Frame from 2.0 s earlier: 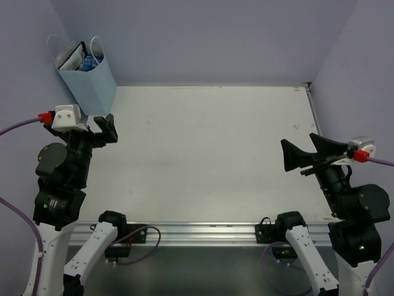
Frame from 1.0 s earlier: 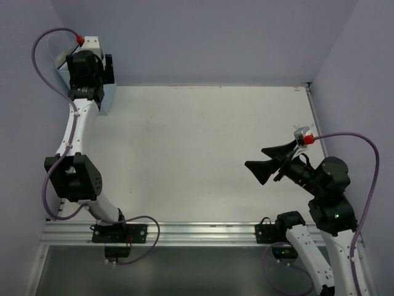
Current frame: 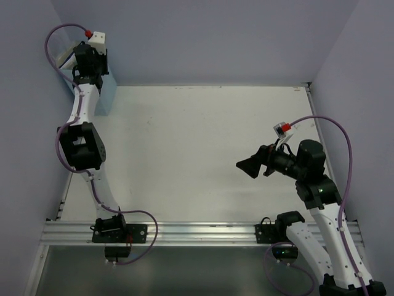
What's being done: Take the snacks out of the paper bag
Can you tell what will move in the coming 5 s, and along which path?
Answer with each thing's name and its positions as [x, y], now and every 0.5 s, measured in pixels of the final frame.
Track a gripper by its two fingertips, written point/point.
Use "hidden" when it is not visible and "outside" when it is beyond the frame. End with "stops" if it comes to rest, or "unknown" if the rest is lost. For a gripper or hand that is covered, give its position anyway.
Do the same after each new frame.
light blue paper bag: [88, 79] [98, 86] [146, 120] [157, 128] [158, 128] [158, 128] [158, 128] [159, 128] [165, 137] [168, 142] [169, 142]
navy and white snack packet: [73, 59] [82, 67] hidden [148, 109] [148, 109] [148, 109] [148, 109] [162, 113] [164, 122] [165, 126] [166, 126]
blue Kettle chips bag: hidden hidden hidden [161, 121] [161, 121] [161, 121] [161, 121] [165, 131] [169, 140] [172, 144] [173, 145]
red chips bag: hidden hidden hidden hidden hidden hidden hidden [167, 143] hidden hidden [174, 155]
robot's left gripper: [100, 63]/[105, 64] [112, 72]/[112, 72] [165, 108]/[165, 108] [160, 102]/[181, 110] [110, 107]/[132, 106] [121, 107]/[131, 107] [133, 110]/[133, 110] [146, 102]/[146, 102] [152, 118]/[152, 118] stops
robot's right gripper: [237, 163]/[250, 157] [238, 165]/[251, 158] [243, 168]/[257, 157] [246, 169]/[262, 157] [247, 170]/[263, 158] [247, 171]/[263, 158] [245, 169]/[259, 155] [220, 141]/[235, 128] [182, 144]/[193, 122] [171, 139]/[174, 119] [176, 135]/[181, 106]

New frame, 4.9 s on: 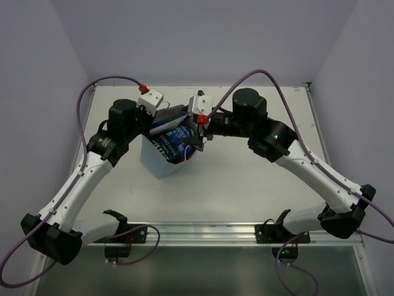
navy and white snack packet: [166, 126] [167, 128] [166, 129] [167, 130] [168, 130] [186, 125] [227, 114] [228, 126] [229, 129] stops
robot's right gripper: [177, 138]/[181, 110] [170, 139]/[173, 119] [166, 132]/[169, 117] [169, 137]/[171, 126] [170, 131]/[170, 131] [189, 127]/[189, 126] [240, 113]/[240, 113] [229, 126]/[230, 127] [222, 107]/[239, 105] [166, 138]/[185, 125] [167, 147]/[188, 140]

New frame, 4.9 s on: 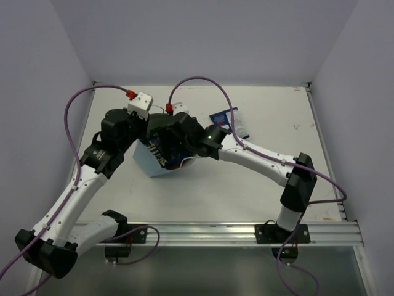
blue Kettle chips bag: [167, 149] [167, 148] [168, 147] [168, 147] [169, 146] [170, 141] [205, 121] [242, 112] [268, 125] [267, 132] [267, 132]
teal Fox's candy bag: hidden hidden hidden hidden hidden hidden hidden [167, 139] [171, 142] [174, 146] [174, 147]
green snack bag: [162, 134] [162, 134] [162, 134] [162, 134] [162, 134] [162, 134] [162, 134] [163, 134] [168, 135] [172, 138] [172, 139]
red chips bag: [174, 155] [174, 155] [174, 155] [174, 155] [174, 155] [175, 152] [176, 150] [177, 149] [179, 154] [181, 159] [180, 160]
magenta candy bag: hidden hidden hidden hidden [150, 149] [150, 149] [149, 149] [149, 149] [152, 152] [155, 155] [155, 156]
robot's left gripper: [147, 119]/[147, 119] [148, 119]/[148, 119] [148, 119]/[148, 119] [148, 119]/[148, 119] [148, 119]/[148, 119] [148, 119]/[148, 119] [144, 118]/[144, 118] [145, 118]/[145, 118] [154, 120]/[154, 120] [158, 121]/[158, 121] [158, 122]/[158, 122]
robot's right gripper: [166, 149]/[187, 140] [170, 146]/[185, 141] [173, 143]/[193, 137] [172, 146]/[188, 140] [179, 142]/[179, 142] [179, 129]/[180, 129] [198, 116]/[199, 116] [265, 105]/[265, 105] [269, 125]/[278, 127] [207, 122]/[224, 108] [174, 158]/[178, 142]

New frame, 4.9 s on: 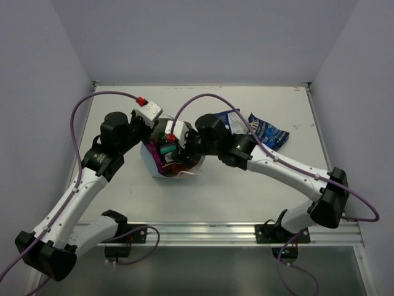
light blue paper bag: [172, 148] [171, 149] [171, 149] [171, 150] [171, 150] [169, 148] [165, 144] [165, 143] [166, 145] stops
teal Fox's candy bag: [174, 147] [173, 148] [172, 149] [173, 149] [171, 145] [194, 123] [222, 125] [214, 170] [216, 173] stops
green snack bag: [172, 139] hidden hidden hidden hidden hidden [164, 137] [164, 136] [165, 137] stops
red chips bag: [180, 160] [180, 160] [179, 160] [179, 163] [180, 162] [179, 156] [175, 152] [174, 153] [175, 155] stops
robot's left gripper: [157, 121]/[157, 121] [157, 124]/[157, 124] [157, 125]/[157, 125] [157, 125]/[157, 125] [154, 123]/[154, 123] [149, 121]/[149, 121] [144, 116]/[144, 116] [146, 117]/[146, 117] [149, 120]/[149, 120] [152, 121]/[152, 121] [154, 123]/[154, 123]
robot's right gripper: [174, 158]/[178, 141] [177, 150]/[181, 134] [176, 150]/[179, 136] [176, 141]/[176, 140] [178, 137]/[178, 137] [191, 111]/[191, 110] [240, 118]/[240, 118] [221, 160]/[226, 159] [197, 130]/[209, 115] [165, 147]/[172, 133] [164, 143]/[175, 128]

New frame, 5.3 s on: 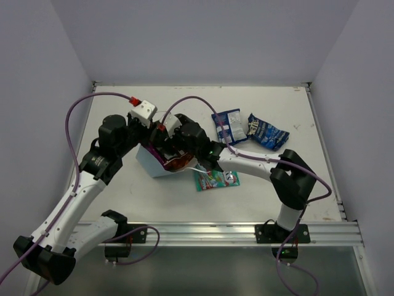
green snack bag: [167, 139] [167, 139] [169, 134] [193, 117] [243, 136] [254, 164] stops
red chips bag: [175, 157] [176, 157] [178, 160] [175, 154] [175, 151] [176, 152] [177, 156] [177, 158] [176, 158] [177, 156] [178, 146]
robot's left gripper: [156, 124]/[156, 124] [156, 124]/[156, 124] [152, 122]/[152, 122] [147, 118]/[147, 118] [149, 115]/[149, 115] [151, 117]/[151, 117] [152, 119]/[152, 119] stops
robot's right gripper: [164, 140]/[176, 125] [165, 137]/[167, 133] [167, 133]/[167, 133] [195, 111]/[196, 111] [245, 135]/[245, 135] [253, 152]/[266, 156] [197, 135]/[210, 119] [174, 166]/[176, 143] [178, 168]/[178, 146] [178, 153]/[178, 153] [176, 138]/[176, 137]

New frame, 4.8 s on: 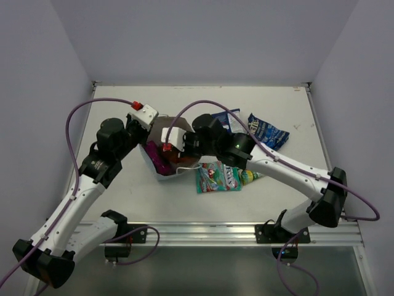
light blue paper bag: [170, 148] [163, 144] [159, 140] [157, 141] [158, 143] [159, 145] [160, 147] [160, 147] [159, 145] [155, 140] [149, 136]
red chips bag: [179, 152] [177, 132] [208, 96] [203, 112] [199, 125] stops
magenta candy bag: [158, 158] [151, 156] [147, 152] [146, 154] [146, 155] [147, 156] [146, 155] [147, 152] [149, 146] [170, 125] [230, 98]
robot's left gripper: [152, 121]/[152, 121] [146, 119]/[146, 119] [134, 117]/[134, 117] [134, 119]/[134, 119] [137, 120]/[137, 120] [139, 121]/[139, 121] [142, 122]/[142, 122] [144, 123]/[144, 123] [142, 123]/[142, 123] [138, 122]/[138, 122] [135, 121]/[135, 121]
robot's right gripper: [178, 146]/[178, 146] [183, 129]/[183, 129] [234, 87]/[235, 87] [203, 110]/[205, 108] [182, 111]/[200, 93] [153, 148]/[167, 136] [146, 165]/[162, 154] [150, 165]/[154, 162] [157, 162]/[157, 162] [164, 141]/[165, 141] [254, 92]/[255, 92]

